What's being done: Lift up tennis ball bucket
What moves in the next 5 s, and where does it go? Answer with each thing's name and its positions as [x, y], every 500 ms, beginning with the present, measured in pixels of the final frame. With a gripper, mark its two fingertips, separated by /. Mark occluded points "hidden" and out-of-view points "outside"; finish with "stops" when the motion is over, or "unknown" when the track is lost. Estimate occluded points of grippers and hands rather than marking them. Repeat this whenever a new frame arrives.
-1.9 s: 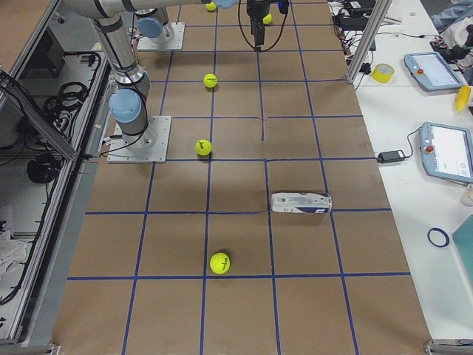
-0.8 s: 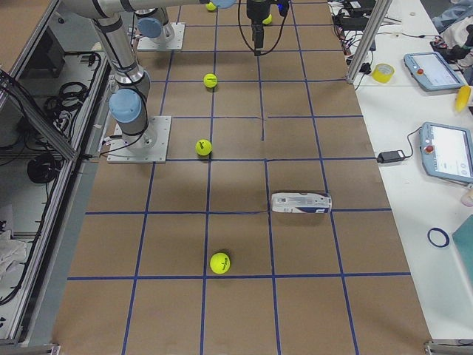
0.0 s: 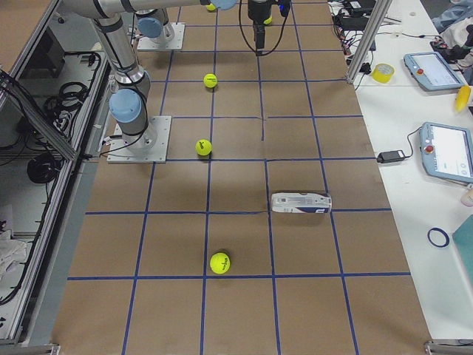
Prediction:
robot's right gripper: [257, 42]/[259, 56] [258, 42]/[260, 56] [259, 43]/[258, 57] [265, 46]/[265, 61] [282, 66]/[279, 83] [310, 109]/[308, 127] [334, 145]/[335, 163] [338, 166]/[340, 185] [331, 182]/[334, 201] [324, 193]/[327, 213] [323, 195]/[325, 214]

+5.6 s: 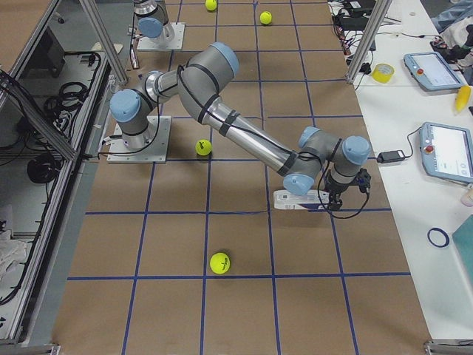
white tennis ball can: [303, 200] [304, 165] [305, 129] [299, 97] [291, 80] [283, 71] [276, 64] [278, 66] stops
robot's right gripper: [326, 192]/[329, 209] [330, 162]/[334, 178] [325, 115]/[334, 129] [312, 77]/[324, 87] [292, 59]/[306, 64] [276, 50]/[289, 51] [267, 49]/[281, 47] [267, 52]/[280, 50] [265, 55]/[281, 52] [269, 50]/[286, 49] [275, 42]/[294, 44]

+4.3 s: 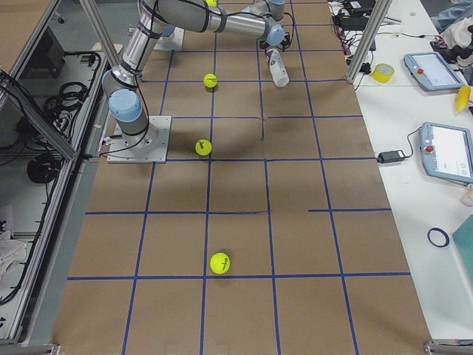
white tennis ball can: [277, 68] [277, 68] [277, 68] [277, 68] [277, 68] [277, 68] [278, 69] [278, 69] [282, 63] [287, 52] [291, 44]
robot's left gripper: outside outside outside [266, 12]/[269, 11] [271, 30]/[273, 28] [272, 45]/[274, 42] [271, 53]/[273, 49] [270, 58]/[272, 54] [277, 54]/[278, 53] [295, 36]/[295, 36] [288, 28]/[288, 28]
robot's right gripper: [266, 53]/[283, 51] [274, 45]/[292, 46] [276, 43]/[295, 48] [278, 49]/[299, 57] [271, 45]/[288, 58] [266, 38]/[278, 50] [259, 36]/[265, 50] [254, 37]/[256, 51] stops

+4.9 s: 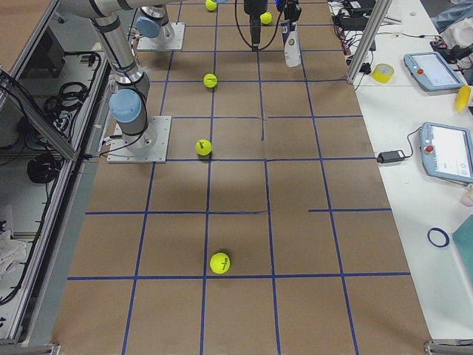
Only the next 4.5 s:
robot's left gripper: [292, 31]/[293, 31] [280, 22]/[280, 23] [282, 27]/[282, 27] [284, 33]/[284, 34] [281, 34]/[280, 38] [282, 21]/[278, 30] outside/[272, 9] outside outside outside

